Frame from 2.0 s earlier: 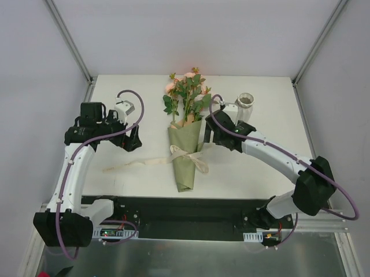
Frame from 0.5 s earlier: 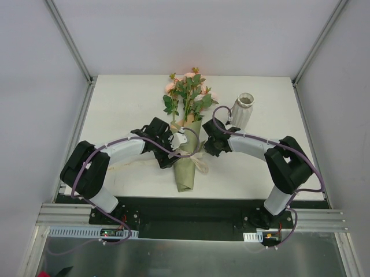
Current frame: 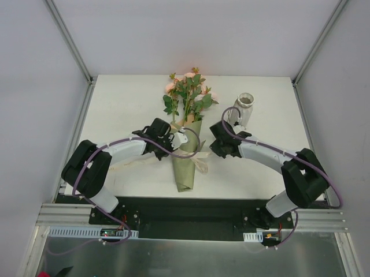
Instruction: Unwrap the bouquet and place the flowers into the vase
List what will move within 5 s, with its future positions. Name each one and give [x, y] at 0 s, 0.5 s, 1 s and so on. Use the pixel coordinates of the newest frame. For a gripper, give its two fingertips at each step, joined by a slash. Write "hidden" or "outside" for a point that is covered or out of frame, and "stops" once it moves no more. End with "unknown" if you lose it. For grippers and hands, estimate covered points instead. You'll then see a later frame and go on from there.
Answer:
cream ribbon: [175, 158] [173, 160] [181, 161] stops
robot's left gripper: [167, 154]/[168, 155] [132, 128]/[133, 128] [105, 128]/[125, 137] [107, 131]/[127, 139] [110, 137]/[130, 144] [111, 140]/[130, 147] stops
robot's right gripper: [214, 150]/[214, 150] [250, 140]/[250, 140] [267, 140]/[284, 154] [190, 172]/[206, 155] [179, 184]/[187, 165] [178, 185]/[184, 166] [177, 174]/[184, 156] [176, 162]/[190, 147] [172, 176]/[181, 157] [174, 171]/[183, 152] [172, 167]/[180, 150]

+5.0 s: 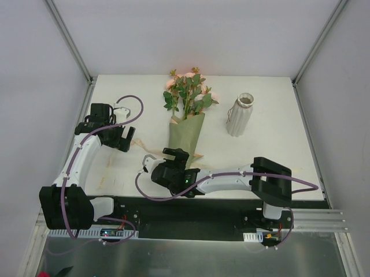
green and peach wrapping paper: [184, 148] [183, 149] [184, 151] [198, 154] [198, 154] [198, 154] [198, 154] [198, 154] [196, 162] [196, 176] [197, 187]
robot's left gripper: [109, 140]/[128, 148] [108, 139]/[128, 147] [107, 133]/[126, 142] [122, 121]/[140, 133] [162, 128]/[174, 137] [170, 129]/[179, 134] [177, 134]/[177, 135] [181, 133]/[181, 134] [174, 179]/[173, 180] [175, 184]/[163, 202] [158, 126]/[163, 141]
robot's right gripper: [172, 166]/[179, 149] [172, 156]/[184, 141] [196, 162]/[218, 154] [213, 149]/[238, 151] [252, 126]/[274, 133] [273, 129]/[296, 133] [268, 130]/[290, 132] [250, 129]/[272, 132] [215, 104]/[234, 106] [204, 166]/[219, 163] [207, 157]/[223, 154]

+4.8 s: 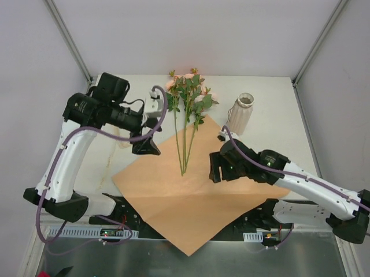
green and peach wrapping paper: [197, 185] [197, 191] [198, 195] stops
pale pink flower stem: [199, 118] [199, 118] [199, 118] [200, 119] [203, 115] [216, 64] [247, 33] [260, 38] [263, 49] [262, 63] [261, 75]
robot's left gripper: [162, 130]/[162, 152] [140, 143]/[151, 151] [129, 140]/[143, 146] [126, 141]/[140, 147] [121, 140]/[136, 147] [118, 138]/[133, 145] stops
robot's right gripper: [210, 176]/[226, 172] [196, 129]/[207, 128] [191, 127]/[201, 127] [194, 124]/[200, 124] [203, 126]/[204, 126] [207, 88]/[208, 88] [244, 35]/[245, 35] [260, 42]/[261, 42] [251, 60]/[267, 61] [225, 68]/[249, 70] [183, 117]/[192, 114]

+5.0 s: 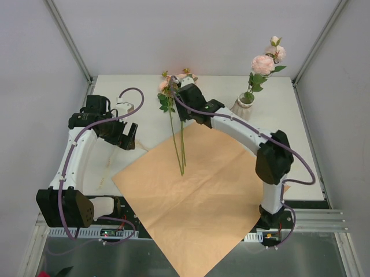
peach flower stem: [183, 110] [183, 110] [184, 110] [186, 112] [197, 115] [200, 64] [237, 25] [251, 20] [249, 32] [248, 53] [231, 68]
peach flower stem: [170, 111] [170, 111] [170, 111] [159, 113] stops
robot's right gripper: [183, 113]/[192, 110] [179, 120]/[187, 118] [181, 117]/[183, 117] [188, 118]/[188, 118] [198, 121]/[198, 121] [204, 87]/[205, 87] [237, 34]/[237, 34] [250, 25]/[251, 25] [243, 55]/[243, 55] [243, 65]/[267, 65] [184, 97]/[204, 89]

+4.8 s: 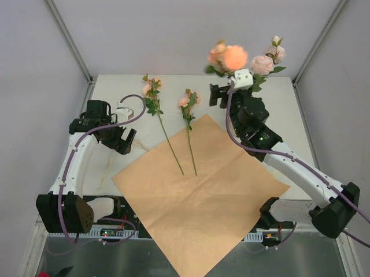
peach flower stem: [230, 72] [234, 59] [232, 54] [228, 55] stops
peach flower stem: [158, 113] [158, 113] [158, 113] [158, 113] [158, 113] [157, 114] [161, 120] [176, 129] [174, 141] [170, 147] [170, 146]
robot's right gripper: [210, 85]/[233, 79] [175, 121]/[192, 110] [155, 132]/[169, 121] [158, 126]/[170, 119] [161, 128]/[169, 124] [161, 132]/[163, 131] [168, 133]/[168, 133] [186, 144]/[187, 144] [183, 157]/[183, 157] [173, 155]/[179, 151] [174, 155]/[176, 154]

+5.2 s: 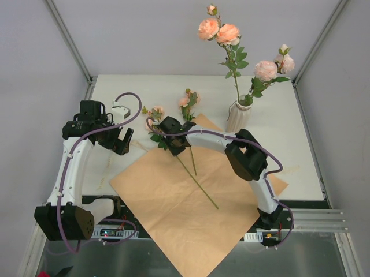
peach flower stem: [170, 145] [160, 110] [207, 51] [234, 30] [247, 38] [259, 46] [264, 49] stops
robot's left gripper: [110, 140]/[128, 150] [109, 140]/[127, 150] [109, 135]/[128, 146] [110, 131]/[129, 142] [111, 129]/[130, 140] [111, 129]/[130, 140] [110, 129]/[129, 140] [111, 131]/[130, 142] [112, 135]/[131, 145] stops
robot's right gripper: [175, 154]/[176, 153] [168, 123]/[169, 123] [204, 58]/[204, 58] [254, 24]/[255, 24] [257, 33]/[258, 32] [251, 45]/[259, 44] [247, 61]/[265, 62] [188, 99]/[205, 94] [180, 128]/[193, 122] [183, 130]/[192, 127] [186, 128]/[187, 127]

